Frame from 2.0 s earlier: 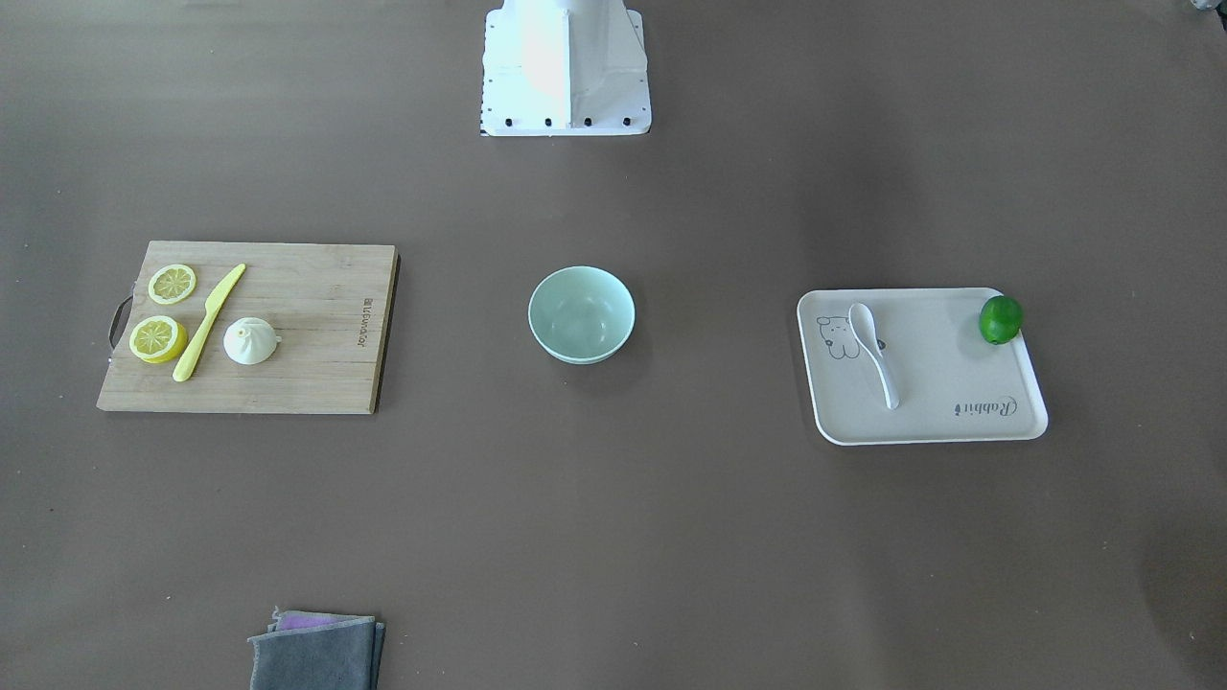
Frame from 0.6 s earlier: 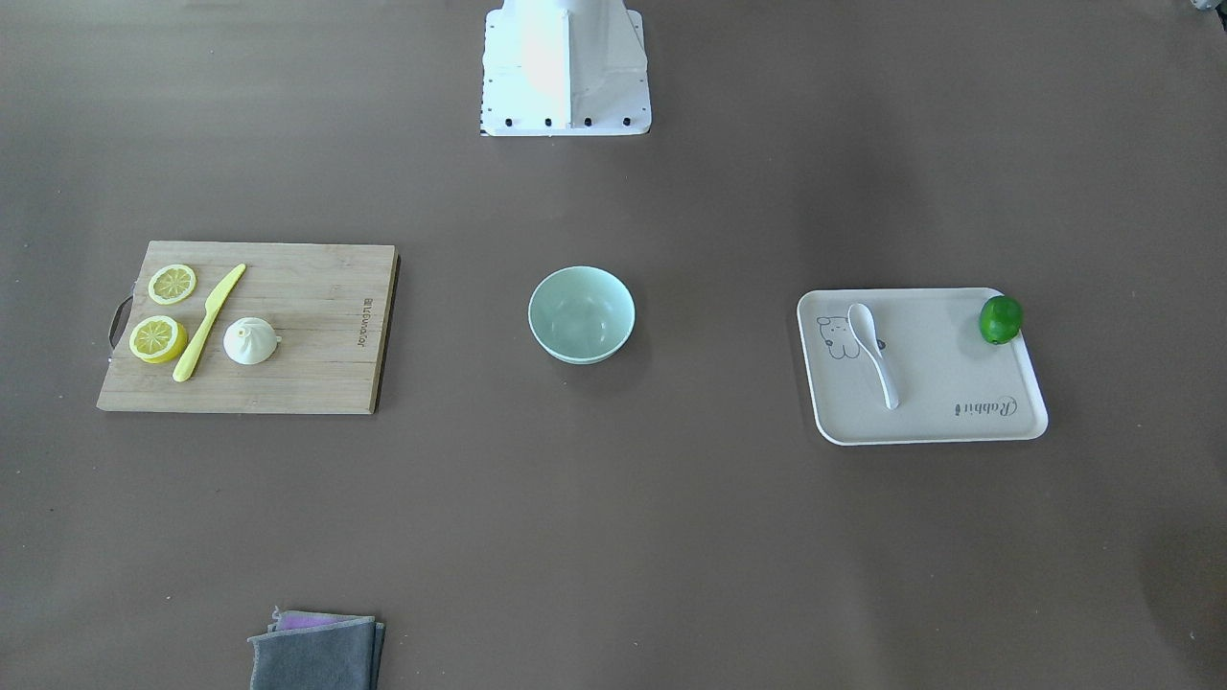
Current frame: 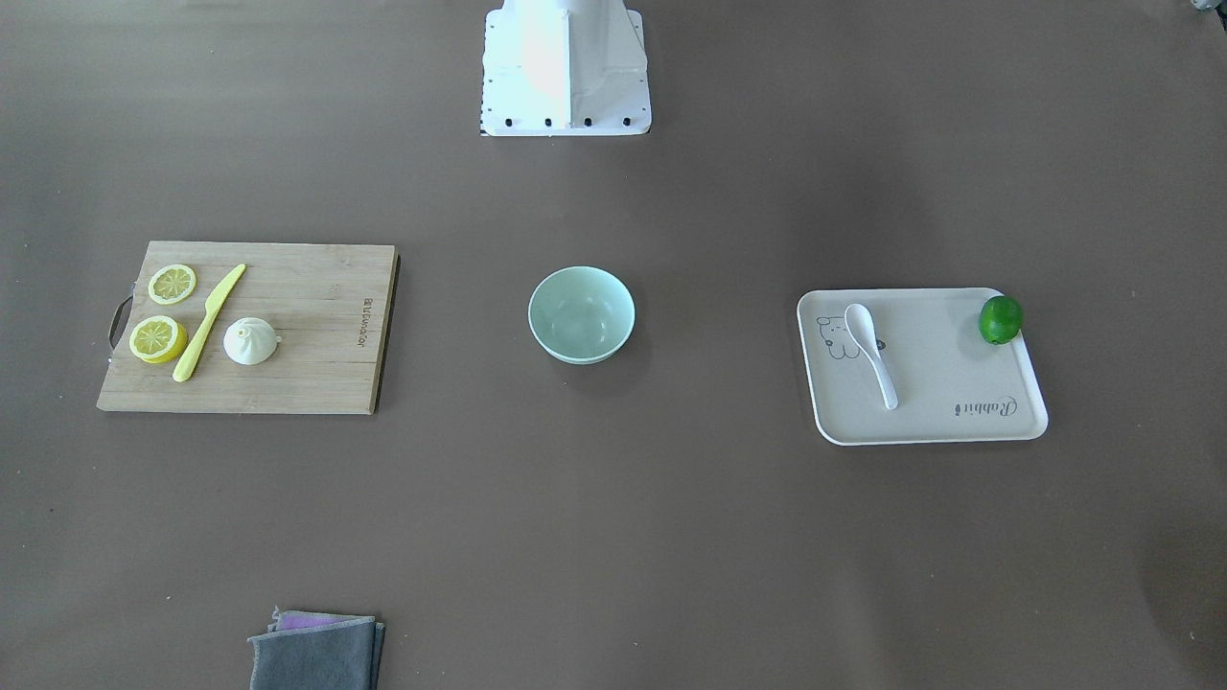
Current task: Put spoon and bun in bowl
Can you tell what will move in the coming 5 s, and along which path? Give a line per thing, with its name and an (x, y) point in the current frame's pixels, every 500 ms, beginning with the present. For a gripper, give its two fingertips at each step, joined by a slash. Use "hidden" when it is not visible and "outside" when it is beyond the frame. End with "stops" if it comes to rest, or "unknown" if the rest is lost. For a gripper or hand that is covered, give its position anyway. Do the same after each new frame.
robot's left gripper: outside outside/(1172, 261) (1121, 311)/(1043, 292) (1042, 334)/(968, 315) (984, 353)/(909, 349) (908, 347)/(841, 349) (905, 364)/(840, 366) (905, 372)/(844, 374) (879, 377)/(866, 377) (893, 362)/(881, 362) (897, 373)/(883, 373)
robot's right gripper: outside outside outside outside outside outside outside (2, 304)/outside (18, 302)/outside (57, 308)/outside (161, 329)/(81, 334)

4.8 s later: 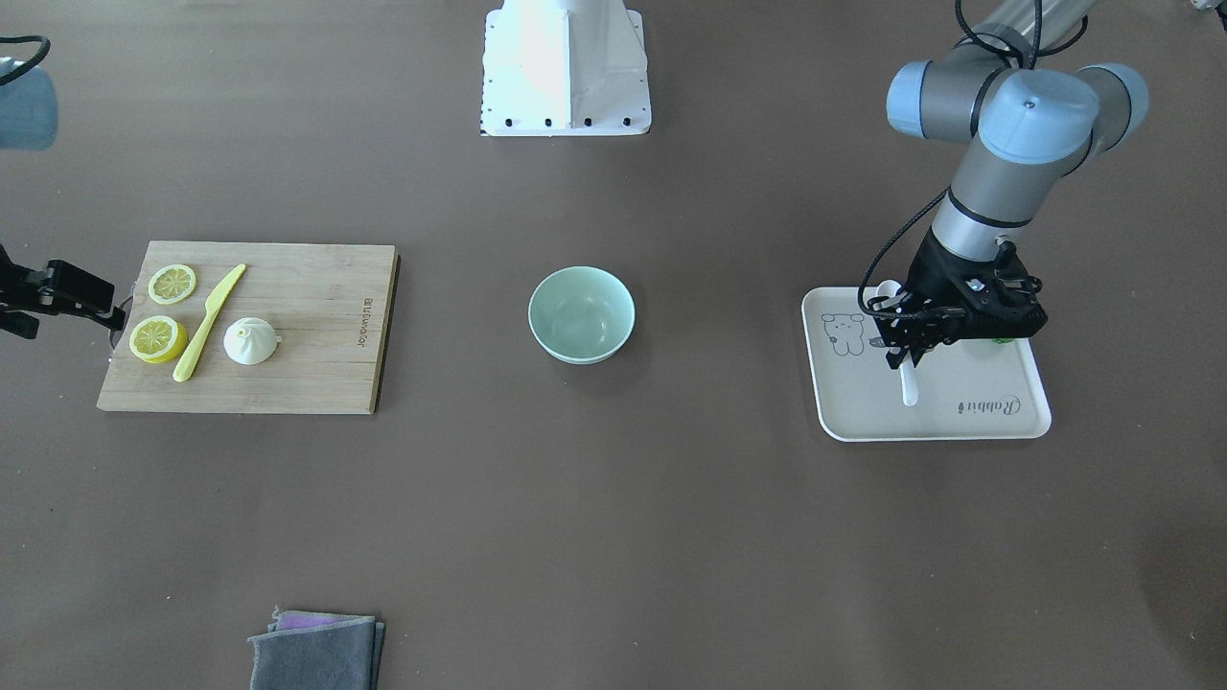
white spoon: (897, 333) (884, 344) (870, 355) (843, 362) (748, 352) (654, 341) (588, 326) (585, 329) stops
white bun: (249, 341) (249, 341) (249, 341) (251, 341) (263, 344) (276, 346) (289, 347) (300, 347) (375, 333) (455, 319) (536, 304)
robot's left gripper: (901, 367)/(888, 367) (891, 380)/(877, 381) (888, 388)/(874, 389) (850, 404)/(836, 404) (707, 406)/(693, 407) (621, 387)/(608, 387) (587, 352)/(574, 352) (585, 346)/(571, 345) (629, 365)/(560, 359) (765, 424)/(687, 411) (911, 444)/(826, 425)
robot's right gripper: (119, 322)/(40, 330) (228, 341)/(153, 345) (266, 343)/(198, 347) (284, 332)/(237, 334) (275, 335)/(255, 336) (285, 336)/(270, 337) (299, 336)/(289, 337) (311, 337)/(301, 337) (380, 325)/(370, 326) (489, 312)/(479, 313) (551, 297)/(541, 299)

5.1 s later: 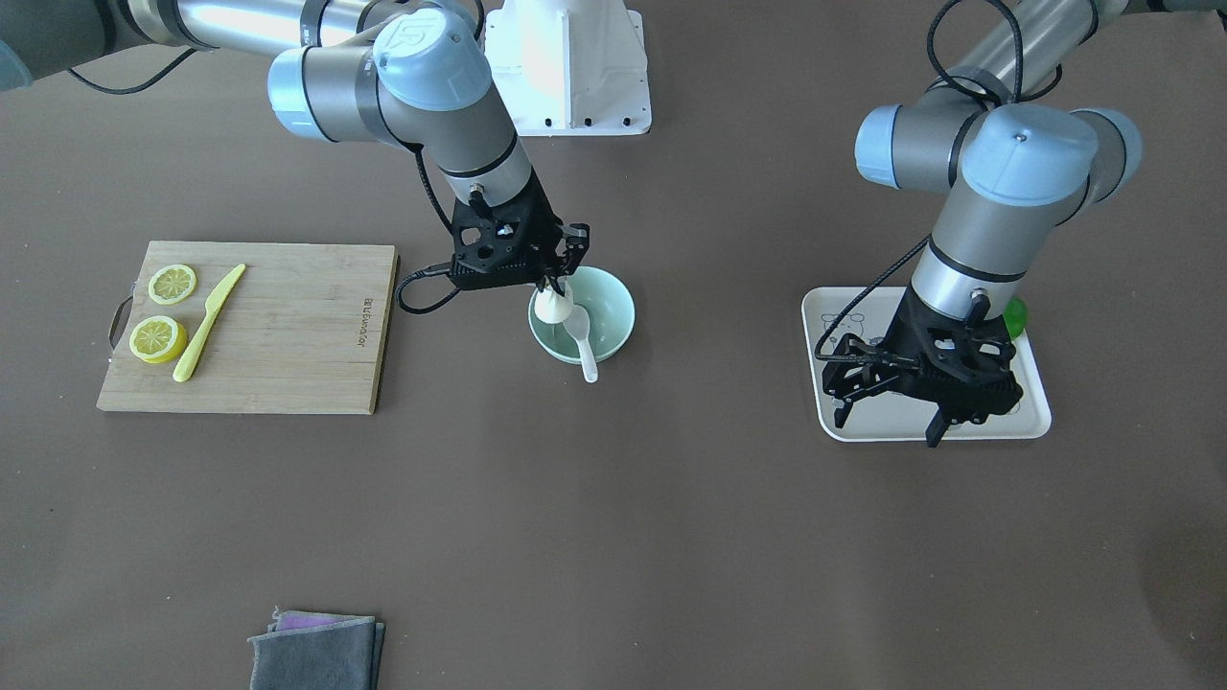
white bun: (552, 301) (572, 303) (591, 305) (596, 306) stops
robot's left gripper: (921, 444)/(835, 425) (937, 442)/(854, 425) (939, 439)/(856, 423) (977, 434)/(894, 416) (1161, 431)/(1065, 409) outside/(1191, 358) outside outside outside outside outside
robot's right gripper: (560, 293)/(551, 294) (591, 289)/(567, 292) (598, 288)/(532, 295) (433, 304)/(357, 321) (187, 353)/(99, 367) outside outside outside stops

